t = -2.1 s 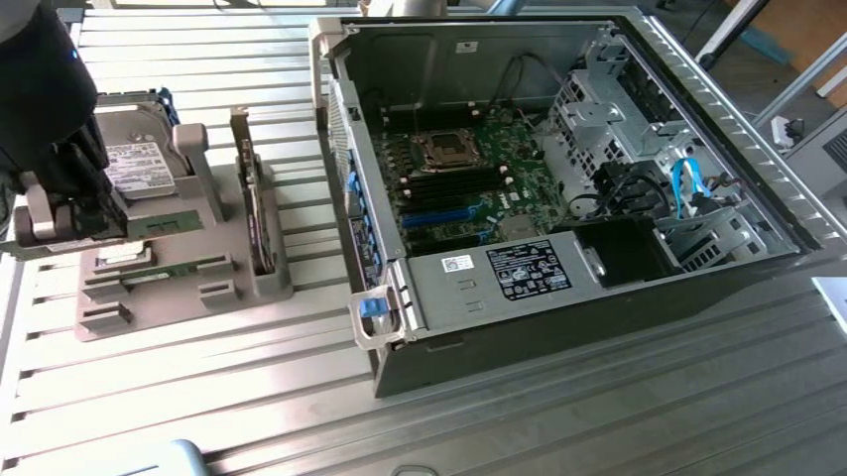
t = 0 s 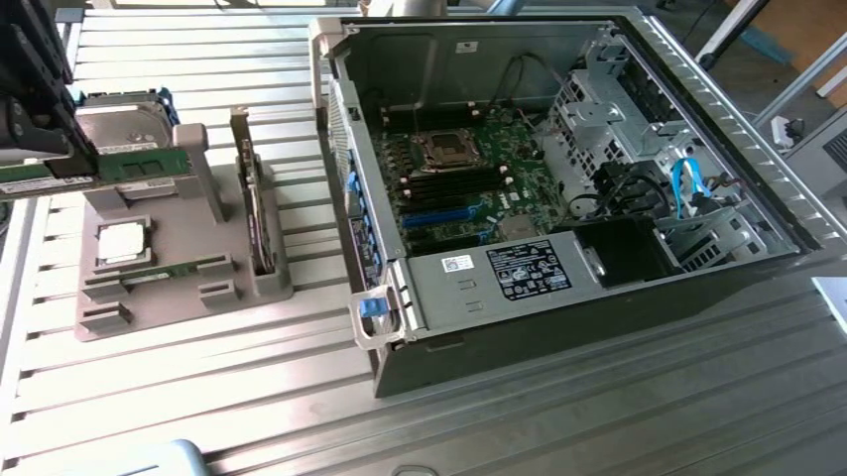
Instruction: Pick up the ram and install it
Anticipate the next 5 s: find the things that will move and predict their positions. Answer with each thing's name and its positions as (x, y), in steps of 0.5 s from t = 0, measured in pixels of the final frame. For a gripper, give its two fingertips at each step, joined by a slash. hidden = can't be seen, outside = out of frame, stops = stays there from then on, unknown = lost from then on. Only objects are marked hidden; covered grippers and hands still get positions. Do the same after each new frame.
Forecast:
green RAM stick: (85, 173) (143, 168) (201, 163) (244, 158) (287, 154) (333, 149) (380, 145) (418, 141) (449, 138) (473, 136) (496, 134)
gripper: (86, 163)/(86, 165) (132, 159)/(132, 161) (208, 152)/(209, 154) (254, 147)/(255, 150) (288, 144)/(289, 147) (343, 139)/(344, 142) (388, 135)/(388, 137) (420, 132)/(420, 134) (452, 129)/(453, 131) (482, 127)/(482, 129) (503, 125)/(505, 127)

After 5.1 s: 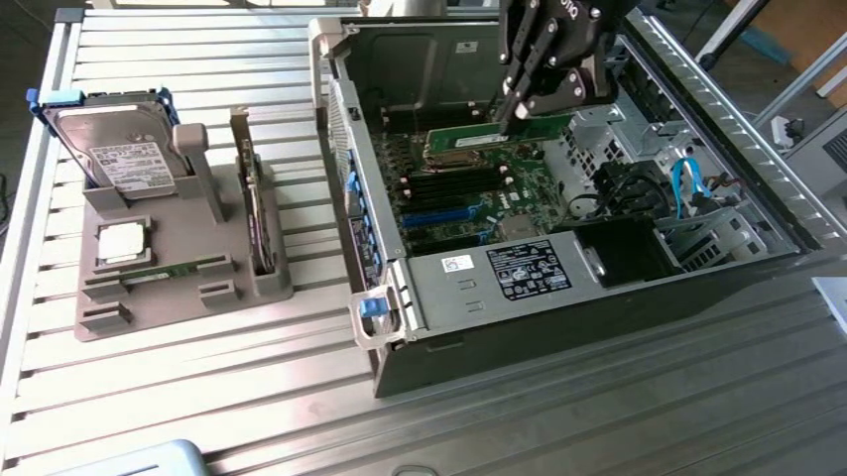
green RAM stick: (500, 134) (527, 131) (544, 129) (548, 129) (552, 129) (555, 128) (557, 129) (552, 132) (545, 139) (537, 145) (530, 150)
gripper: (509, 124)/(510, 126) (542, 122)/(543, 124) (559, 120)/(560, 122) (565, 120)/(566, 122) (566, 120)/(567, 122) (567, 120)/(569, 121) (567, 121)/(568, 123) (561, 123)/(562, 125) (555, 131)/(556, 132) (547, 137)/(548, 139) (539, 141)/(539, 142)

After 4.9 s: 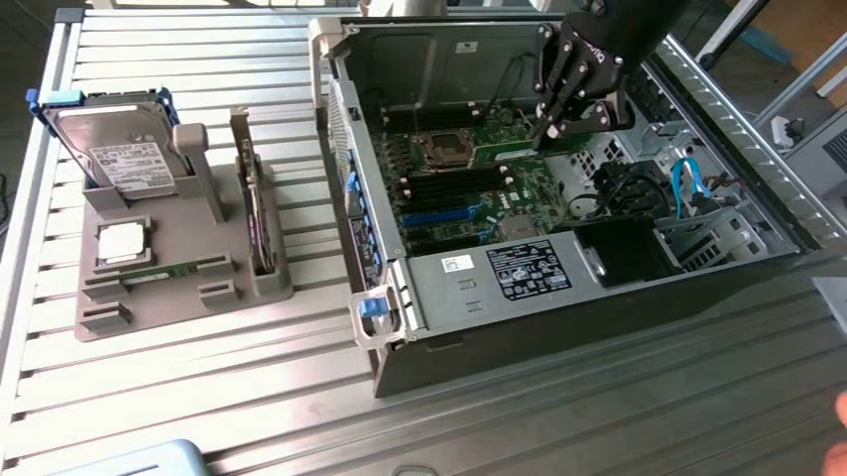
green RAM stick: (531, 149) (525, 153) (520, 157) (516, 161) (510, 165) (503, 169) (498, 170) (492, 170) (487, 171) (483, 172) (477, 174)
gripper: (540, 141)/(541, 143) (536, 143)/(536, 145) (531, 150)/(532, 152) (527, 155)/(528, 157) (522, 159)/(523, 160) (515, 162)/(515, 163) (508, 162)/(509, 163) (502, 162)/(502, 164) (495, 162)/(495, 164) (491, 162)/(491, 164) (486, 165)/(487, 167)

